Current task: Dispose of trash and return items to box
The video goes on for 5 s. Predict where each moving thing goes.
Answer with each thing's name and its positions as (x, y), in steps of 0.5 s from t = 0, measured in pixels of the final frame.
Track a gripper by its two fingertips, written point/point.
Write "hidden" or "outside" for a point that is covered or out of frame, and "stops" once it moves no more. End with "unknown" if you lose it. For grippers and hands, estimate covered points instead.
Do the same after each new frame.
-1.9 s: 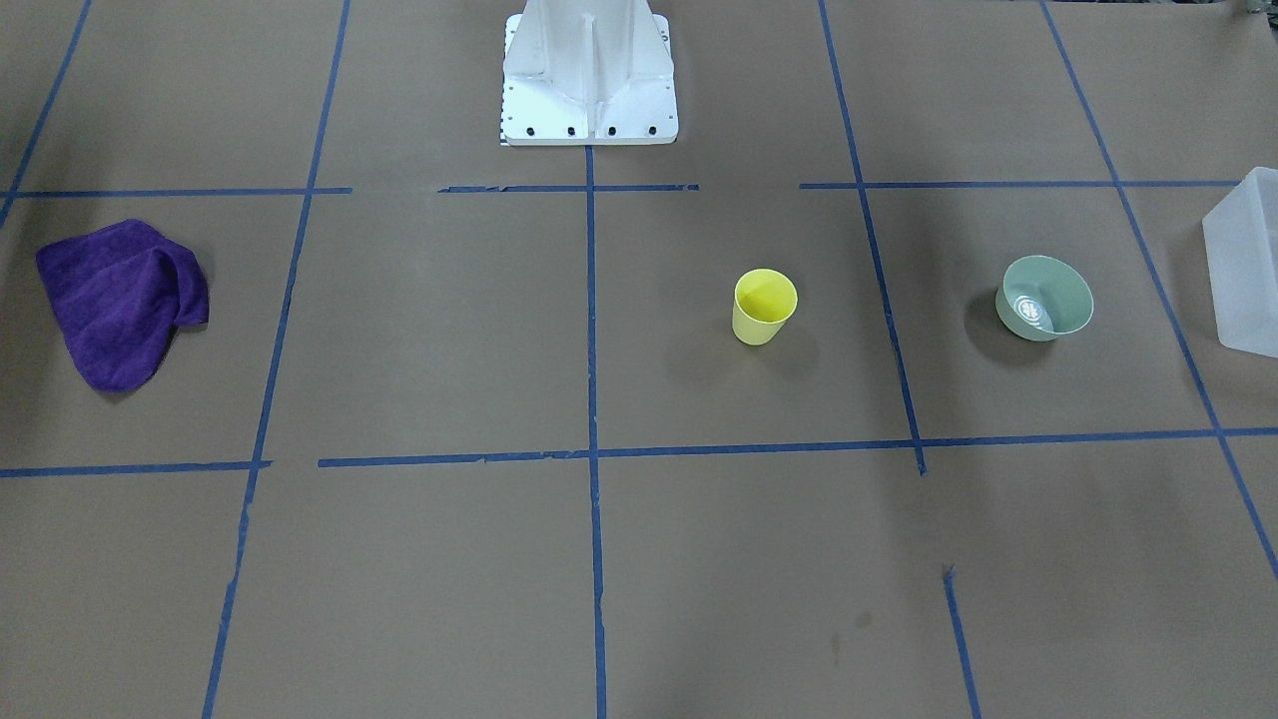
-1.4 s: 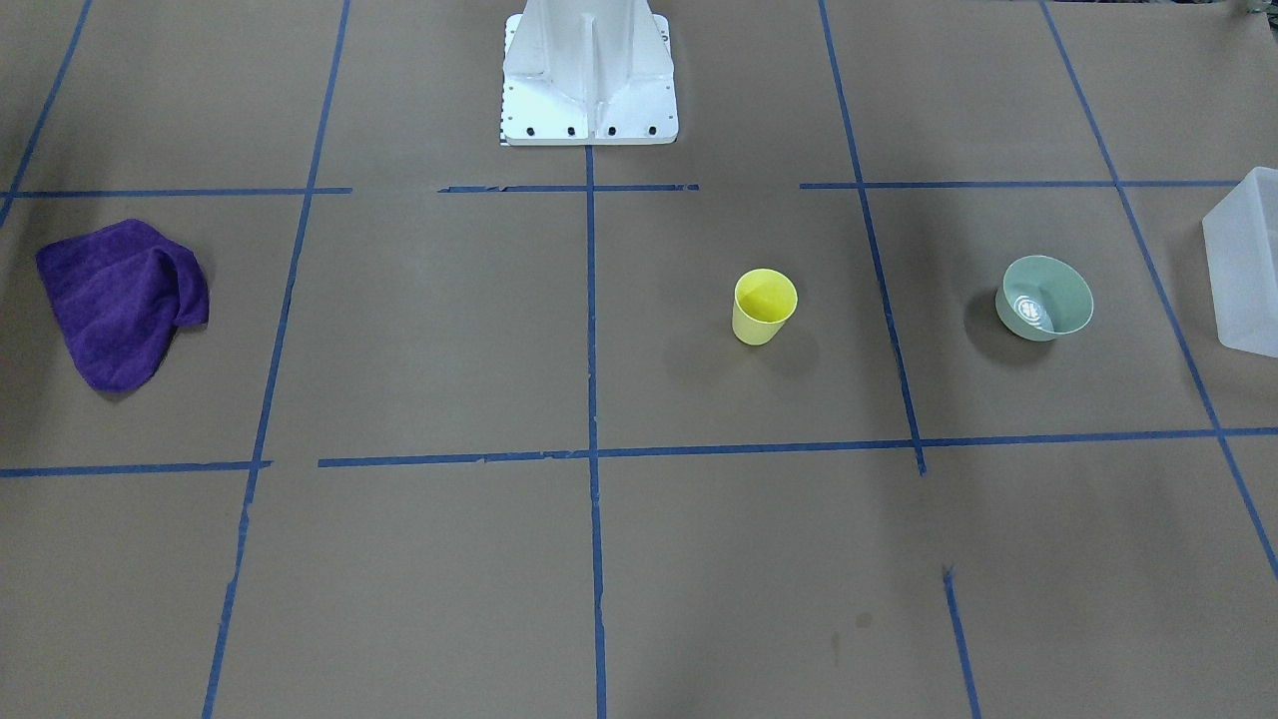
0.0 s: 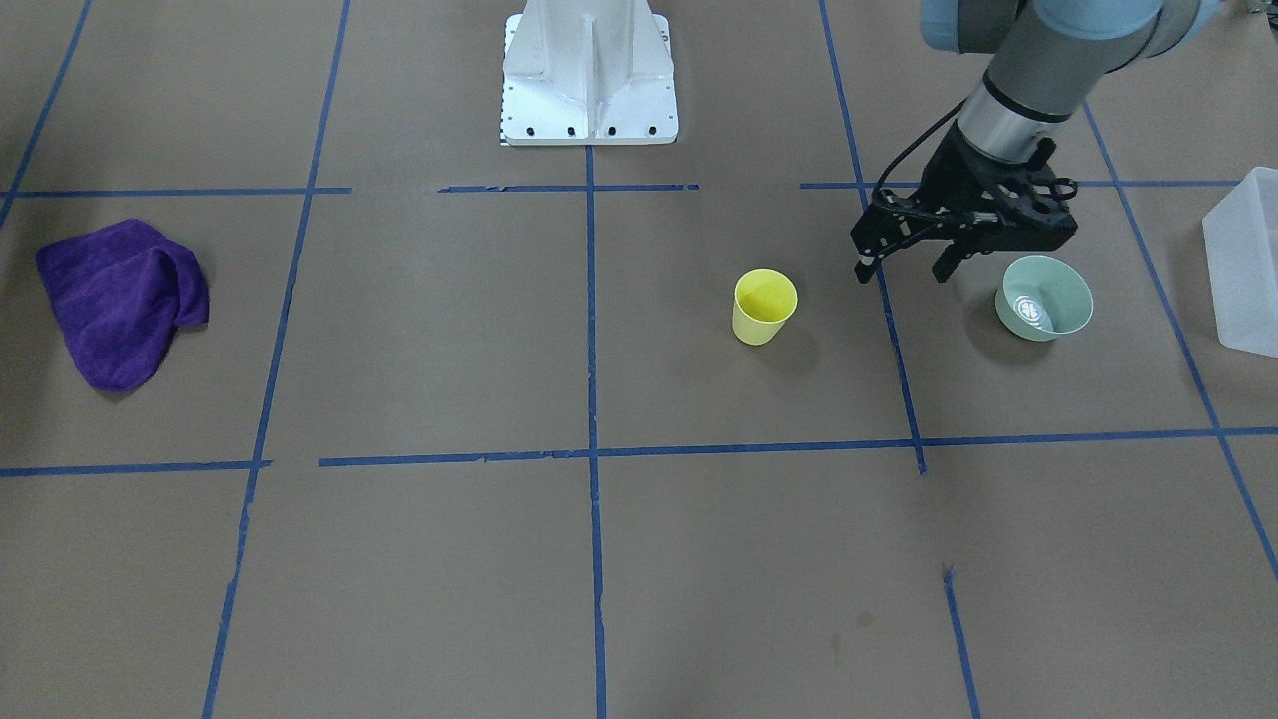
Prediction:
yellow cup: (763, 308) (763, 308) (763, 308) (763, 308) (761, 300) (807, 288) (880, 281) (1031, 287) hidden hidden hidden
robot's left gripper: (941, 279)/(869, 279) (854, 282)/(788, 287) (831, 286)/(770, 292) (815, 296)/(767, 300) (777, 295)/(775, 295) (820, 283)/(817, 283) (902, 277)/(899, 278) (1050, 286)/(1047, 286) (1234, 290)/(1230, 289) outside outside
robot's right gripper: outside outside outside outside outside outside outside (52, 276)/outside (151, 263)/(77, 269) (190, 258)/(118, 266) (185, 265)/(158, 268)

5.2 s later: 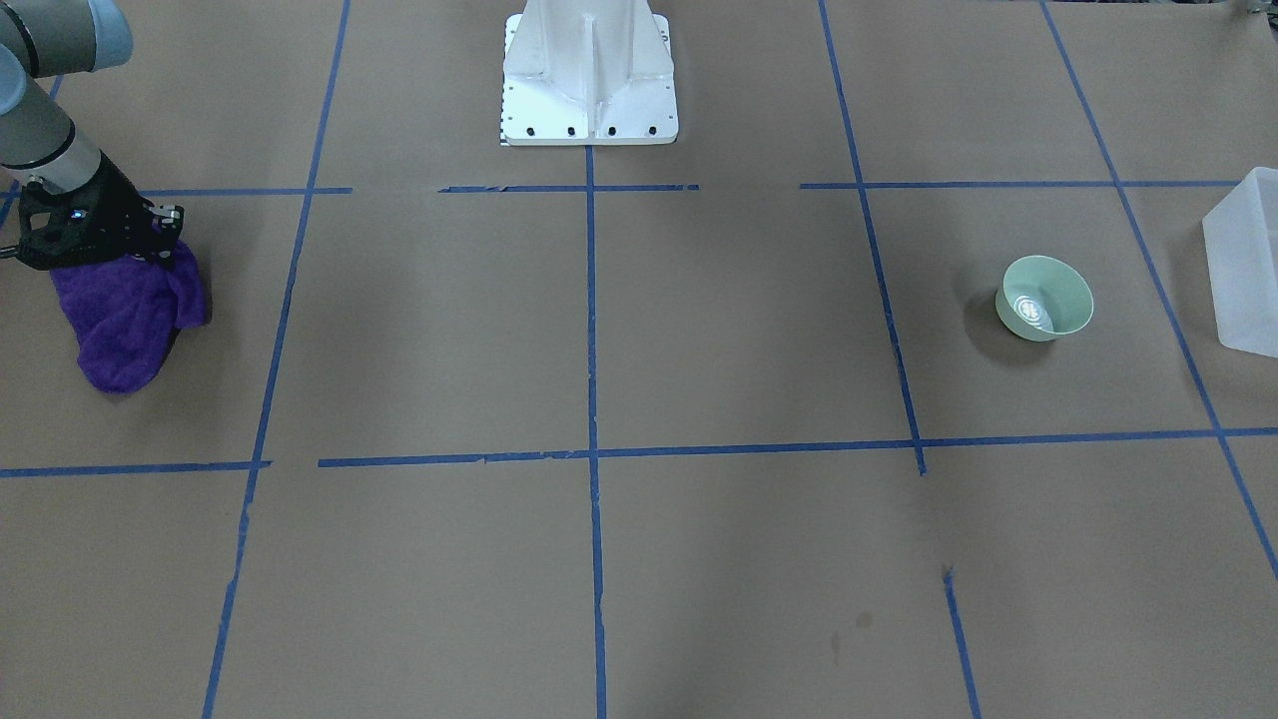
purple cloth: (126, 304) (86, 278) (46, 252) (6, 226) hidden hidden hidden hidden hidden hidden hidden
robot's left gripper: outside outside outside outside outside outside outside outside outside outside (1264, 298)/(1192, 284)
robot's right gripper: (171, 266)/(167, 266) (124, 239)/(121, 239) (71, 176)/(67, 177) outside outside outside outside outside outside outside outside

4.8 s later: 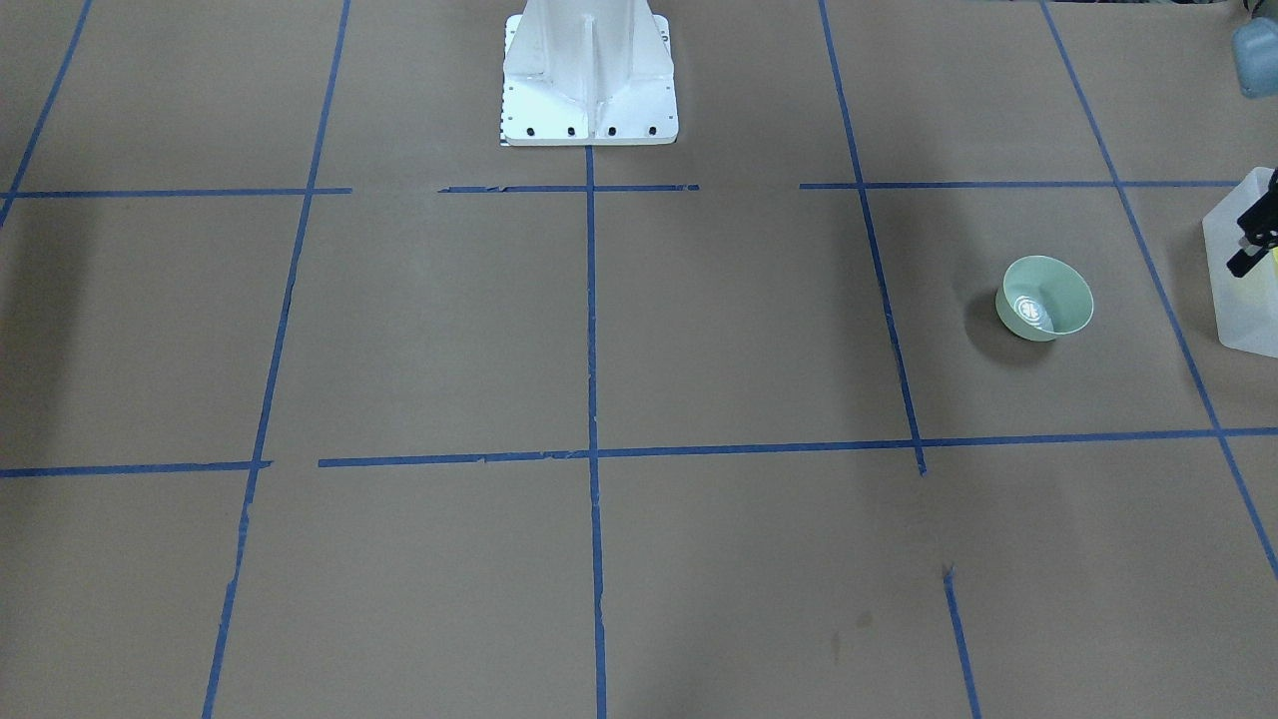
pale green bowl: (1044, 298) (1044, 298) (1044, 298) (1044, 298) (1044, 298) (1039, 297) (1044, 262) (1065, 237) (1167, 259) (1242, 276) hidden
robot's left gripper: outside/(1236, 273) (1225, 297)/(1157, 283) (1160, 306)/(1098, 295) (1116, 310)/(1061, 301) (1091, 312)/(1068, 308) (1070, 301)/(1068, 301) (1058, 251)/(1056, 250) (1086, 248)/(1084, 247) (1187, 271)/(1186, 270) outside outside

